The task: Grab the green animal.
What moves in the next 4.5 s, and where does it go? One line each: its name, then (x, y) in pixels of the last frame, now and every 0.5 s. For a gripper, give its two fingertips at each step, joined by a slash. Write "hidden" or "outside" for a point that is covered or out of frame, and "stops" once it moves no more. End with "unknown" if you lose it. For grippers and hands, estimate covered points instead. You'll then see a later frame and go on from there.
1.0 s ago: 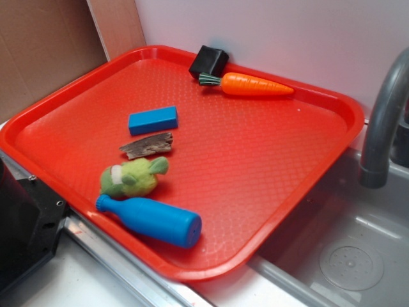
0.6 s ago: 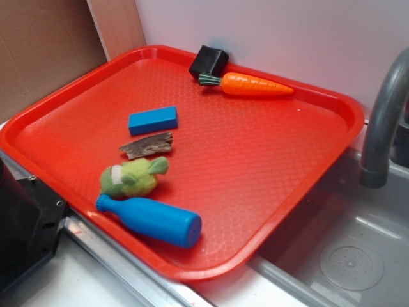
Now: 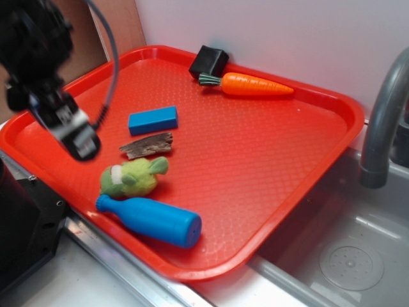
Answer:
green plush animal: (132, 178) (134, 179) (139, 181) (133, 174) (134, 172) (139, 165) (136, 154) (137, 149) (142, 148) (60, 72)
blue plastic bottle: (152, 221) (152, 221) (152, 221) (151, 221) (185, 207) (211, 192) (221, 209) (225, 219) stops
brown piece of wood: (148, 146) (148, 146) (154, 147) (157, 147) (157, 147) (158, 146) (160, 143) (162, 142) stops
robot's right gripper: (64, 118)/(91, 138) (111, 152)/(137, 172) (140, 157)/(162, 182) (116, 138)/(137, 165) (119, 169)/(139, 199) (119, 185)/(138, 214) (117, 152)/(138, 171) (130, 159)/(150, 182) (134, 161)/(150, 180) (56, 96)/(76, 108)

